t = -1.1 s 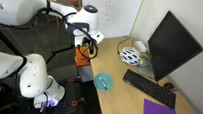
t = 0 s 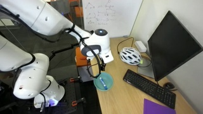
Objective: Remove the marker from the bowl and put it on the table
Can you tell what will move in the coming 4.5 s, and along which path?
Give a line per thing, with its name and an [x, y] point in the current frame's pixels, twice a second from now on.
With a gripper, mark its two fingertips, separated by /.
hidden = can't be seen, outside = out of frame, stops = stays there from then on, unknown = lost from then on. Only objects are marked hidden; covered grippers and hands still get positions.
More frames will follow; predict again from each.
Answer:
blue and white marker: [103, 83] [103, 83] [103, 83] [103, 83] [105, 83] [107, 79] [112, 82] [120, 91] [124, 93] [125, 92]
gripper: [104, 70]/[108, 62] [103, 79]/[110, 73] [98, 81]/[107, 78] [99, 82]/[106, 79] [102, 81]/[105, 80] [103, 78]/[105, 77] [110, 77]/[112, 77] [118, 88]/[120, 88] [122, 88]/[124, 88] [122, 88]/[126, 87]

